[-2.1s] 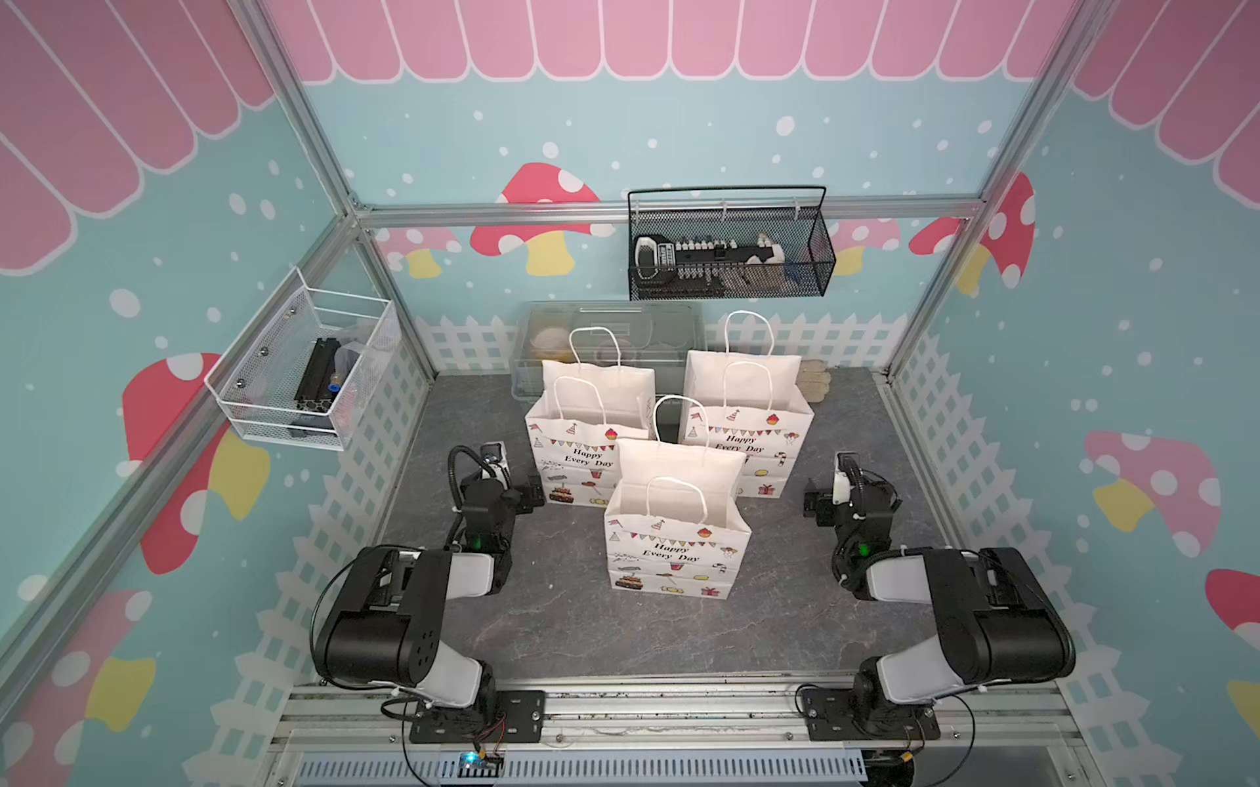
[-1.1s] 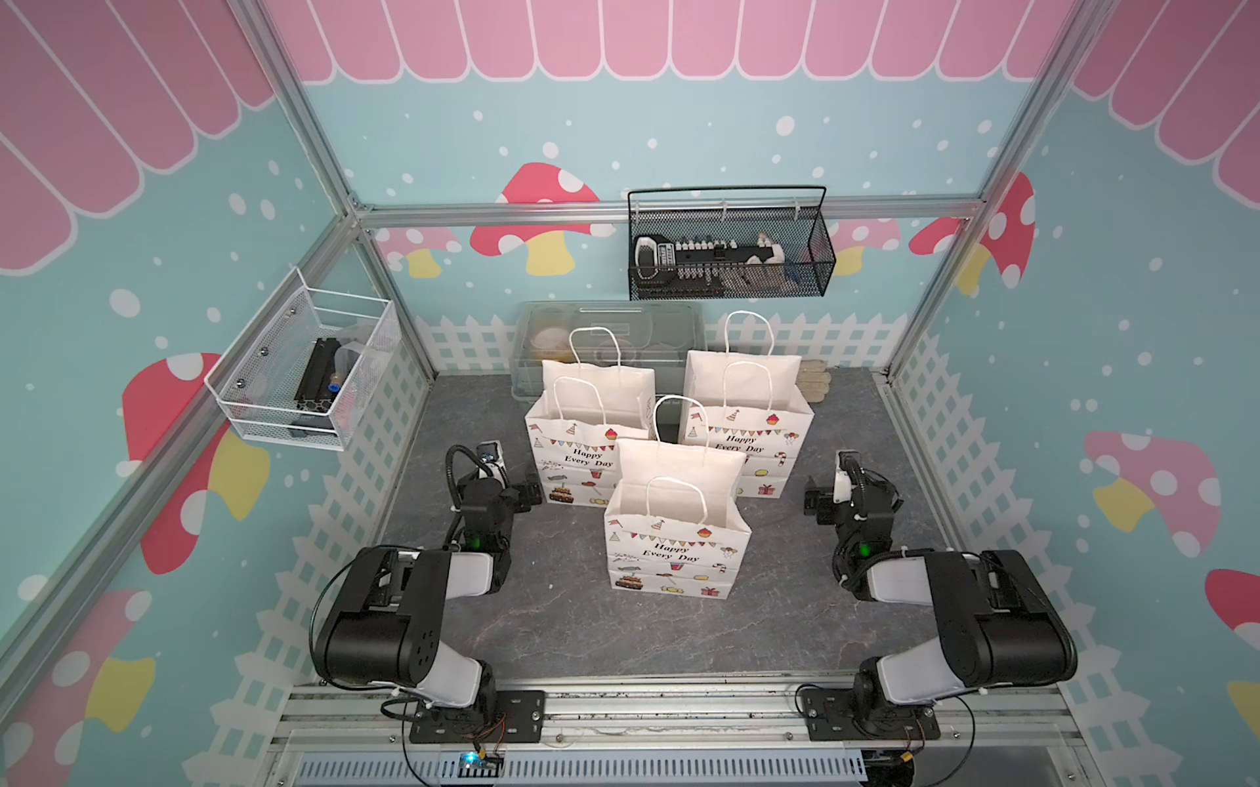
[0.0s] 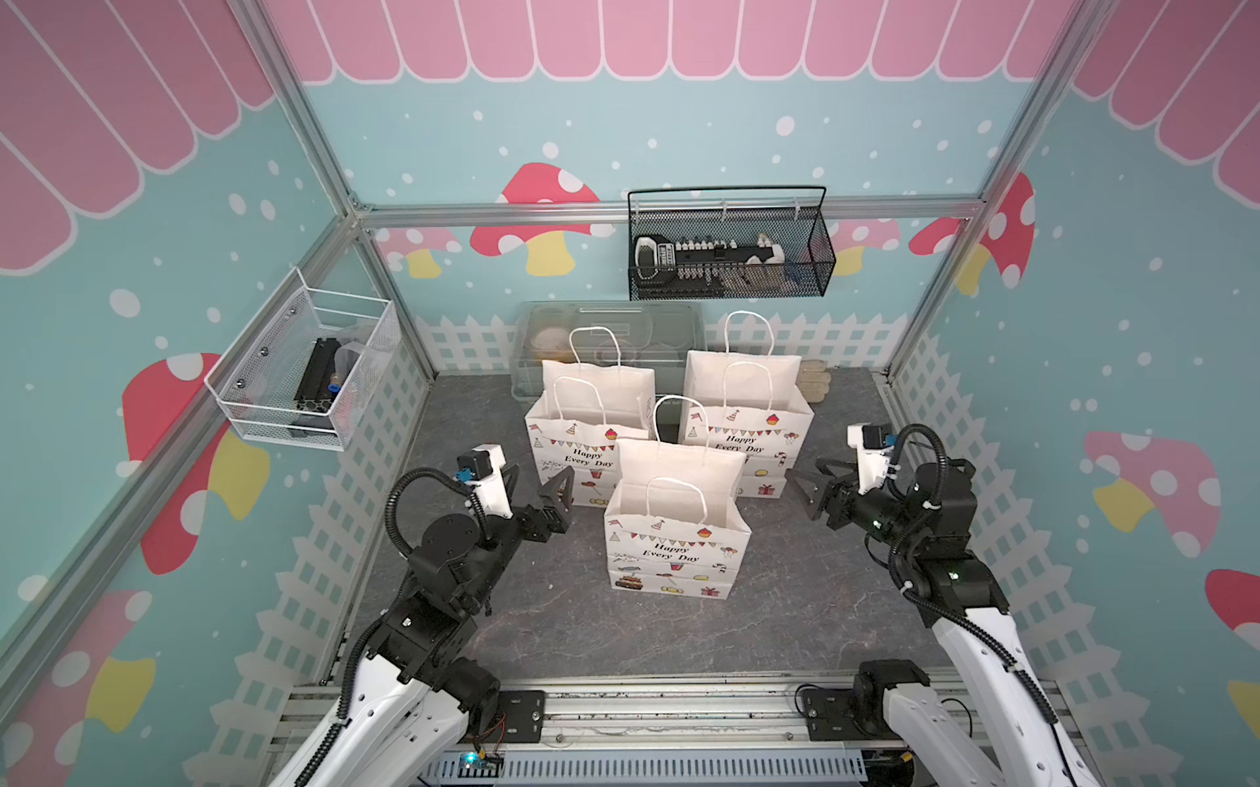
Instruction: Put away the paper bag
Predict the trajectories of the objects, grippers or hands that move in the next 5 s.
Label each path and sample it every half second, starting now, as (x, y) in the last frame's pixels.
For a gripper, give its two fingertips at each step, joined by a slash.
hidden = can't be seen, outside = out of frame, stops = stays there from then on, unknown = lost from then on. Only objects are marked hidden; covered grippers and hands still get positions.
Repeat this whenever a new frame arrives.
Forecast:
white printed paper bag: (677, 517) (677, 517) (677, 513) (677, 510) (681, 504) (686, 476) (683, 489) (686, 503) (673, 479) stops
robot's left gripper: (518, 467)/(569, 469) (573, 510)/(615, 531) (580, 510)/(626, 531) (609, 517)/(651, 541) (615, 518)/(654, 543) (581, 499)/(622, 525) (618, 515)/(644, 538) (639, 529)/(640, 530) (612, 491)/(612, 492) stops
robot's right gripper: (787, 471)/(816, 461) (763, 534)/(781, 510) (716, 556)/(734, 532) (713, 537)/(731, 517) (723, 523)/(724, 522) (733, 497)/(735, 495) (735, 513)/(736, 510) (741, 509)/(749, 489) (781, 517)/(821, 475) (745, 530)/(782, 494) (722, 531)/(743, 491)

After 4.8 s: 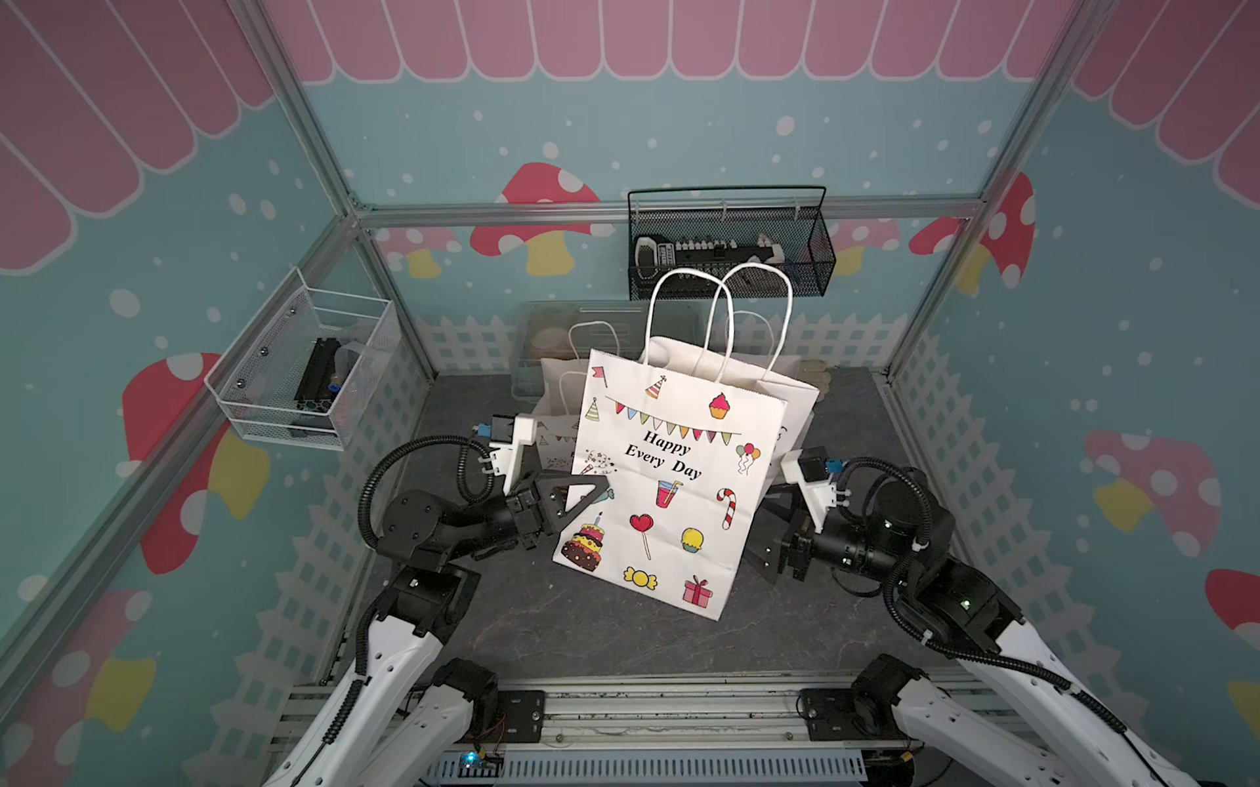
white printed paper bag: (677, 472) (685, 478) (693, 476) (687, 488) (693, 486) (699, 488) (700, 491) (689, 494) (695, 490) (700, 497) (687, 483)
robot's left gripper: (607, 482)/(607, 482) (611, 480)/(611, 480) (611, 471)/(611, 471) (623, 484)/(623, 484) (635, 491)/(635, 491) (636, 492)/(636, 492) (631, 487)/(631, 488) (632, 493)/(632, 494) (634, 495)/(640, 503) (611, 474)/(623, 486) (611, 499)/(619, 516)
robot's right gripper: (723, 534)/(747, 495) (730, 540)/(746, 497) (735, 559)/(742, 509) (721, 540)/(732, 502) (730, 511)/(738, 500) (736, 515)/(752, 492) (755, 528)/(764, 476) (725, 491)/(737, 470) (733, 473)/(734, 471) (732, 486)/(733, 484) (717, 461)/(716, 460)

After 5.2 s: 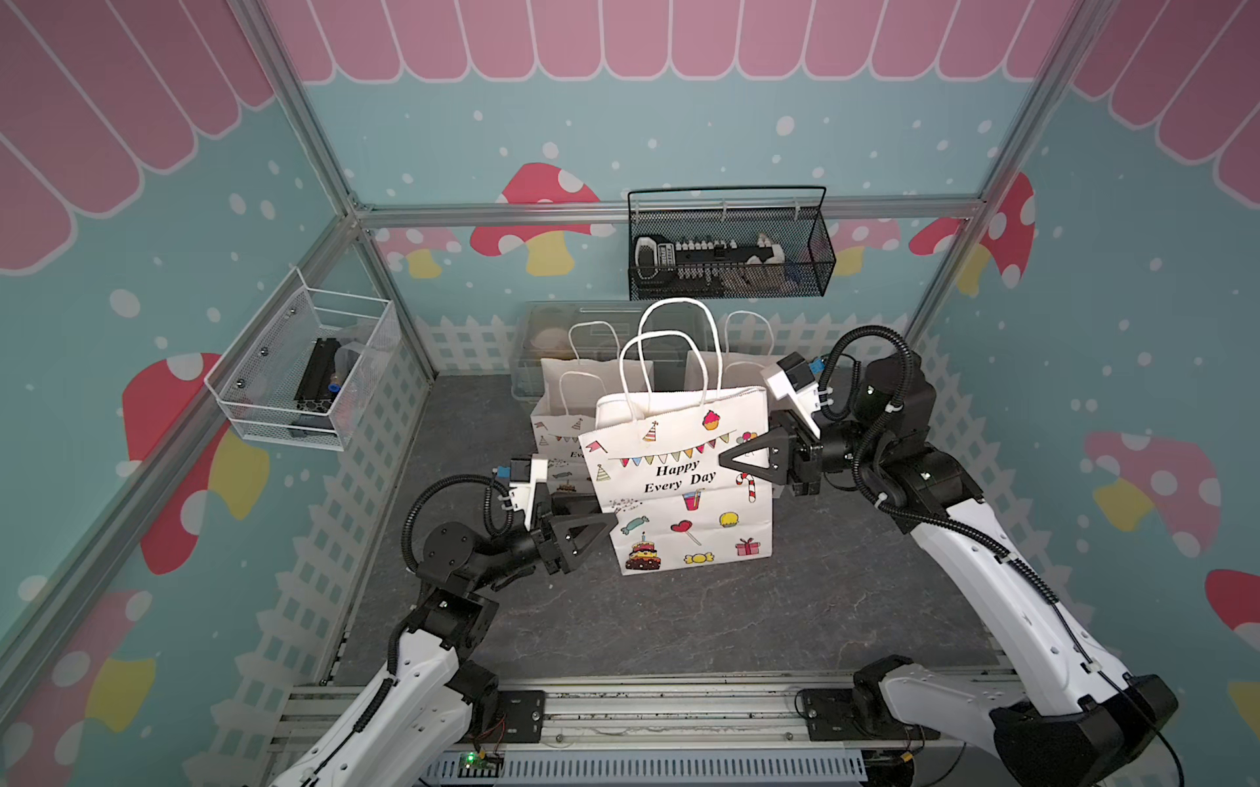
white printed paper bag: (683, 478) (689, 482) (700, 504) (701, 504) (704, 503) (706, 499) (703, 521) (704, 528) (710, 527) (709, 530) (707, 516)
robot's left gripper: (610, 499)/(615, 518) (613, 512)/(618, 536) (580, 498)/(595, 526) (644, 527)/(655, 563) (654, 539)/(657, 552) (661, 540)/(662, 545) (658, 551)/(657, 557) (650, 558)/(649, 565) (655, 536)/(658, 556) (626, 524)/(627, 583) (640, 508)/(635, 565)
robot's right gripper: (721, 459)/(720, 457) (729, 457)/(727, 455) (739, 465)/(737, 462) (744, 469)/(742, 467) (740, 458)/(734, 451) (744, 470)/(732, 445) (759, 516)/(735, 470) (757, 502)/(740, 470) (741, 488)/(739, 485) stops

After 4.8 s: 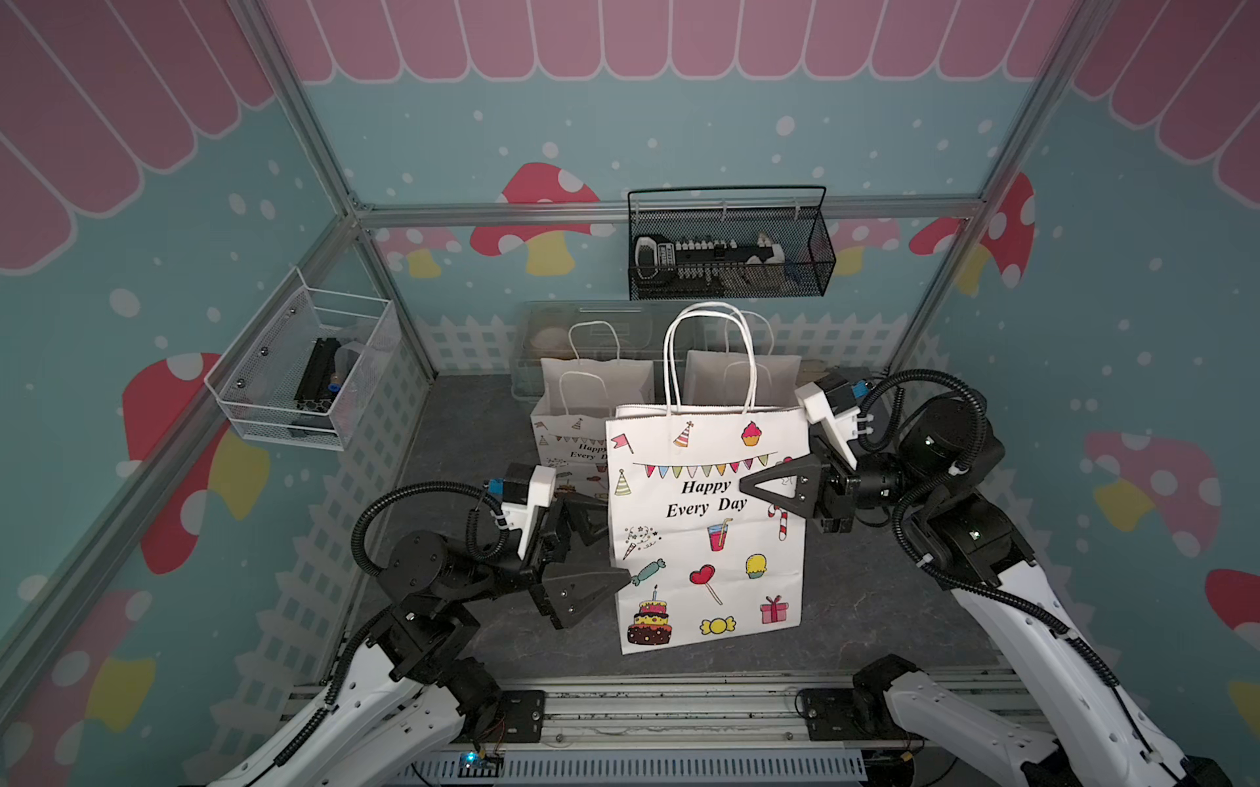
robot's left gripper: (634, 515)/(630, 574) (656, 507)/(657, 537) (656, 512)/(657, 519) (648, 493)/(648, 497) (659, 491)/(661, 510) (634, 466)/(637, 499) (666, 481)/(664, 498) (653, 486)/(653, 487) (642, 483)/(642, 484) (642, 482)/(642, 483) (646, 458)/(644, 473)
robot's right gripper: (742, 484)/(741, 482) (742, 481)/(741, 478) (753, 494)/(743, 459) (753, 502)/(749, 482) (745, 487)/(745, 485) (744, 491)/(743, 488) (740, 488)/(739, 485) (760, 499)/(757, 468) (758, 483)/(757, 460) (769, 464)/(768, 461) (764, 465)/(764, 463)

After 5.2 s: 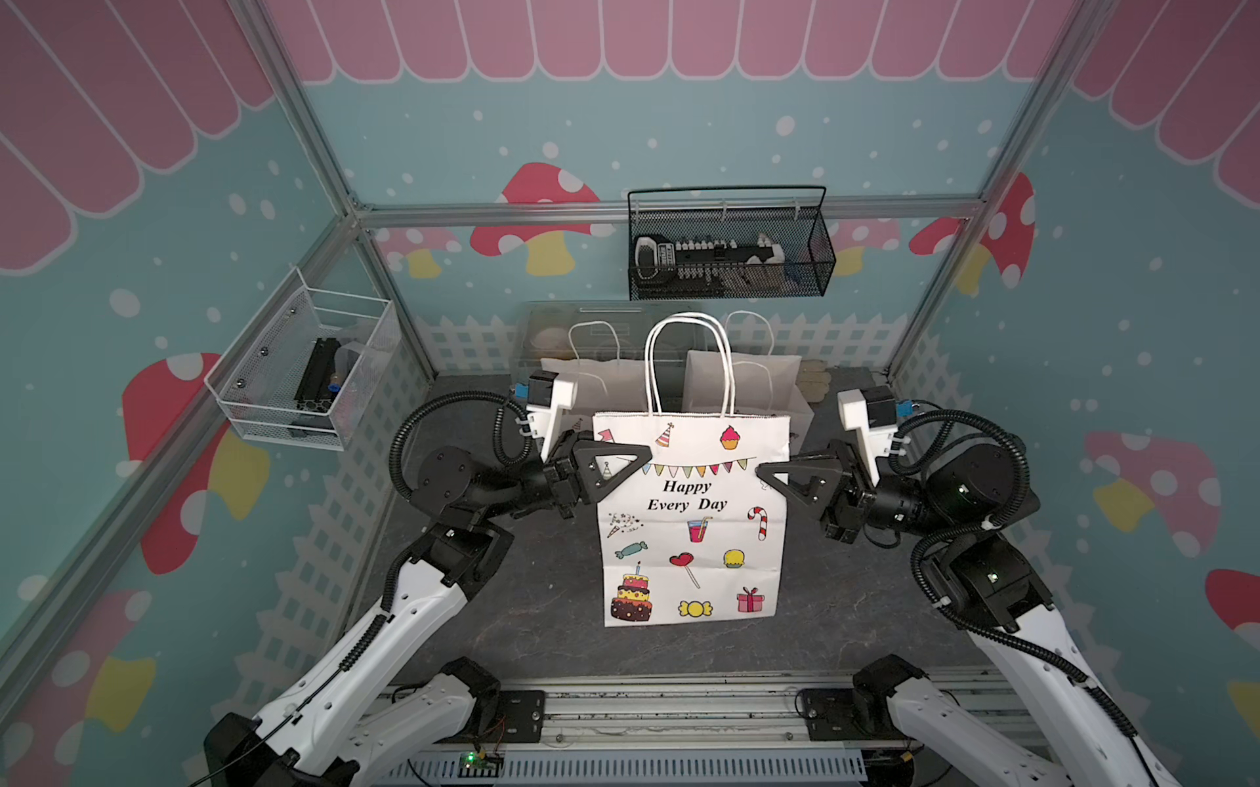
white printed paper bag: (691, 512) (691, 520) (690, 518) (696, 519) (693, 522) (684, 529) (675, 535) (677, 531) (680, 518) (685, 494) (687, 507)
robot's left gripper: (650, 449)/(649, 454) (648, 455)/(648, 456) (637, 450)/(635, 465) (636, 467)/(634, 484) (636, 478)/(636, 479) (636, 477)/(636, 478) (634, 468)/(634, 469) (632, 465)/(632, 466) (629, 452)/(629, 453) (634, 482)/(633, 499) (640, 501)/(640, 501)
robot's right gripper: (760, 469)/(759, 467) (766, 458)/(766, 455) (758, 457)/(758, 455) (768, 454)/(768, 452) (767, 455)/(767, 452) (763, 495)/(760, 461) (762, 534)/(759, 488) (752, 528)/(748, 488) (741, 517)/(740, 510) (746, 487)/(746, 484) (746, 497)/(746, 495)

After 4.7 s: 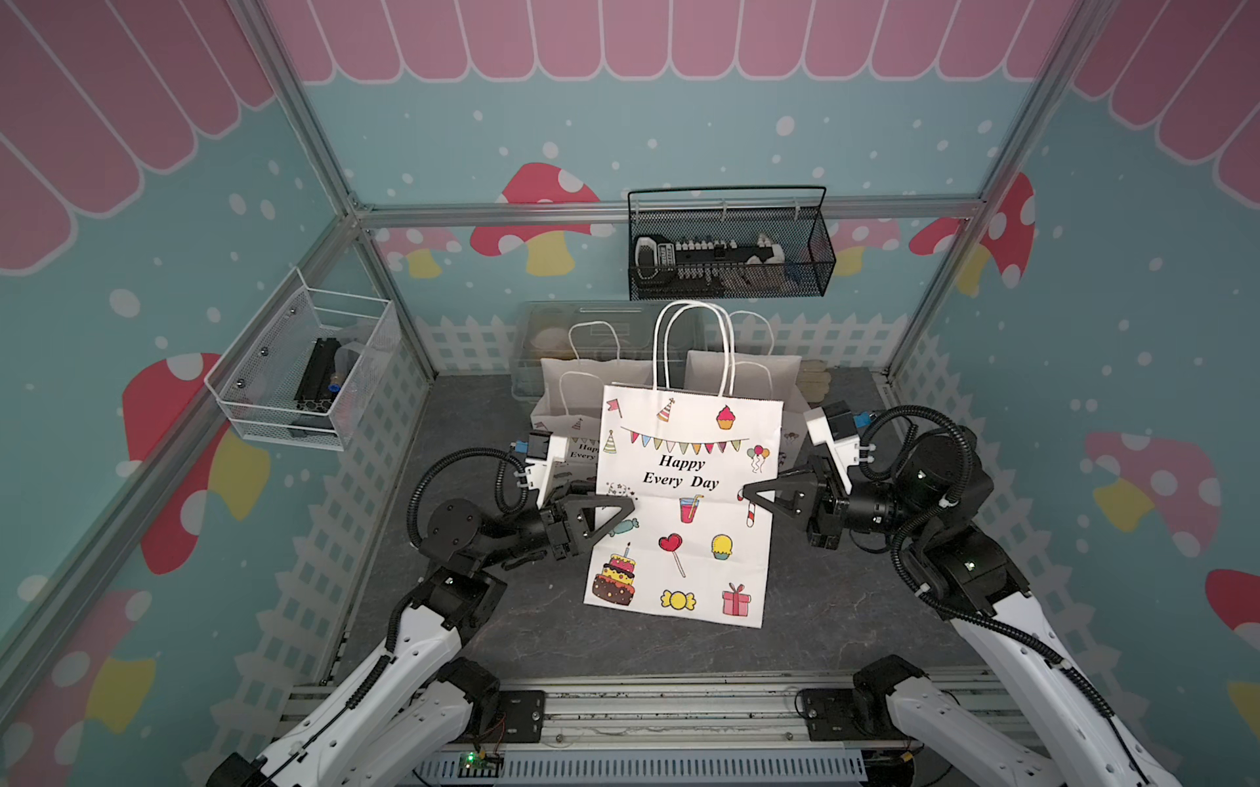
white printed paper bag: (685, 500) (689, 512) (687, 504) (685, 496) (694, 481) (699, 468) (691, 465) (689, 457) (693, 446) (698, 448) (701, 456)
robot's left gripper: (633, 494)/(633, 505) (641, 503)/(641, 504) (636, 496)/(636, 497) (636, 495)/(636, 495) (637, 498)/(636, 512) (632, 516)/(619, 558) (630, 524)/(619, 571) (625, 526)/(623, 576) (625, 524)/(633, 571) (626, 508)/(645, 550) (644, 491)/(653, 533)
robot's right gripper: (745, 490)/(745, 488) (749, 505)/(747, 493) (749, 541)/(744, 509) (735, 533)/(733, 517) (737, 531)/(737, 529) (750, 513)/(750, 511) (740, 504)/(740, 503) (741, 498)/(741, 497) (745, 489)/(745, 487) (749, 489)/(748, 488) (751, 501)/(750, 500)

